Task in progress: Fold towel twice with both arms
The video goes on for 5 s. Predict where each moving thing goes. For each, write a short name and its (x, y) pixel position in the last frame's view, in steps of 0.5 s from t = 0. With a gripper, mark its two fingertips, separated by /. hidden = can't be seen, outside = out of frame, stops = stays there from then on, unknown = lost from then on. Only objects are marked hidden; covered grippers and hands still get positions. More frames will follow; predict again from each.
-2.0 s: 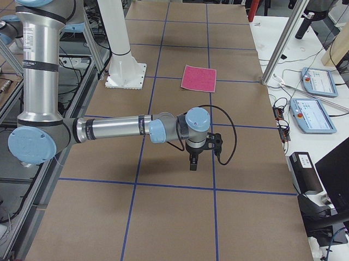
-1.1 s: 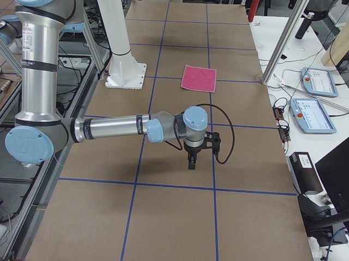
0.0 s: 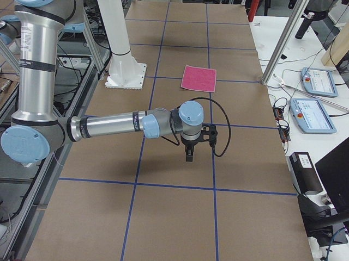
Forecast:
robot's left gripper: outside/(193, 2) outside/(192, 2) outside/(192, 2) (193, 4)/(194, 7) (197, 19)/(199, 22) (194, 32)/(197, 36) (192, 37)/(196, 40) stops
robot's right gripper: (190, 140)/(189, 158) (190, 135)/(190, 152) (191, 123)/(189, 139) (191, 106)/(188, 120) (189, 89)/(183, 100) (183, 79)/(175, 89) (185, 78)/(177, 86) (187, 80)/(179, 86) (186, 83)/(179, 88) (185, 85)/(181, 88) (183, 86)/(182, 86)

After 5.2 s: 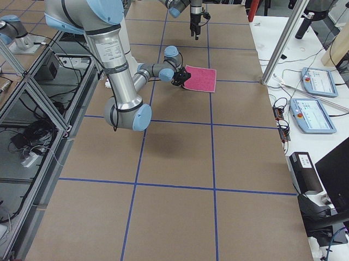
robot's left gripper: (192, 37)/(196, 40) (192, 37)/(196, 40) (192, 38)/(196, 41) (192, 38)/(196, 41) (192, 38)/(196, 41) (192, 38)/(196, 42) (188, 47)/(193, 50) (184, 55)/(189, 59) (183, 60)/(188, 63) (183, 63)/(189, 65) (181, 65)/(186, 67)

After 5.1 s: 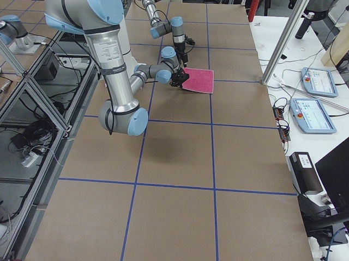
pink and grey towel: (196, 80) (196, 80) (196, 80) (196, 80) (196, 80) (196, 80) (196, 80) (194, 80) (190, 80) stops
robot's left gripper: (180, 65)/(185, 67) (181, 66)/(185, 68) (182, 66)/(186, 68) (182, 67)/(185, 69) (183, 68)/(185, 69) (183, 68)/(185, 69) (184, 68)/(184, 68) (183, 65)/(183, 65) (177, 65)/(177, 65) (176, 64)/(176, 64) (181, 63)/(181, 63)
robot's right gripper: (181, 87)/(181, 87) (181, 87)/(181, 87) (181, 87)/(181, 87) (181, 87)/(181, 87) (181, 87)/(181, 87) (181, 87)/(181, 88) (181, 87)/(181, 87) (180, 86)/(180, 86) (174, 83)/(174, 83) (174, 82)/(174, 82) (183, 83)/(183, 83)

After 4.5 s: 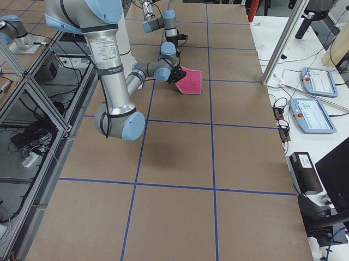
robot's left gripper: (176, 64)/(176, 64) (181, 63)/(181, 63) (187, 65)/(187, 65) (191, 65)/(191, 65) (193, 66)/(193, 66) (194, 66)/(194, 66) (194, 66)/(194, 66) (198, 68)/(199, 68) (198, 65)/(206, 67) (197, 62)/(205, 64) (199, 59)/(207, 60)
robot's right gripper: (174, 82)/(174, 82) (183, 83)/(183, 83) (186, 84)/(186, 84) (188, 85)/(188, 85) (193, 86)/(193, 86) (196, 87)/(195, 87) (196, 87)/(196, 87) (200, 86)/(196, 89) (206, 82)/(195, 88) (199, 83)/(189, 91) (192, 86)/(183, 92)

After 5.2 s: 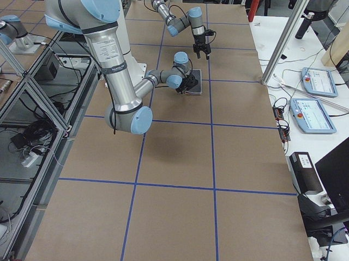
pink and grey towel: (194, 82) (194, 82) (194, 82) (192, 81) (187, 81) (183, 81) (180, 80) (178, 77) (177, 76) stops
robot's left gripper: (200, 59)/(208, 60) (199, 59)/(207, 60) (199, 59)/(207, 61) (199, 60)/(207, 61) (199, 56)/(207, 57) (198, 52)/(206, 53) stops
robot's right gripper: (191, 88)/(182, 93) (188, 90)/(183, 94) (187, 91)/(184, 93) (185, 90)/(185, 90) (182, 86)/(182, 86) (171, 81)/(171, 81) (166, 75)/(166, 75) (165, 70)/(164, 70) (165, 69)/(165, 69) stops

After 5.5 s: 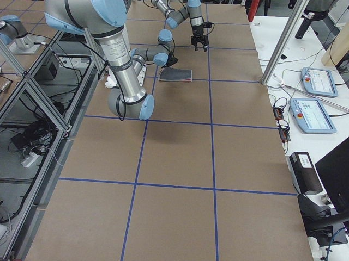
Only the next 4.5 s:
robot's left gripper: (197, 51)/(205, 52) (197, 51)/(205, 52) (197, 51)/(205, 52) (197, 51)/(205, 52) (188, 51)/(196, 52) (175, 55)/(182, 55) (165, 60)/(171, 59) (160, 63)/(165, 62) (161, 65)/(165, 64) (161, 68)/(166, 67)
robot's right gripper: (164, 66)/(164, 66) (165, 66)/(164, 66) (165, 65)/(164, 66) (168, 63)/(162, 66) (179, 68)/(168, 74) (193, 76)/(183, 82) (196, 78)/(186, 86) stops

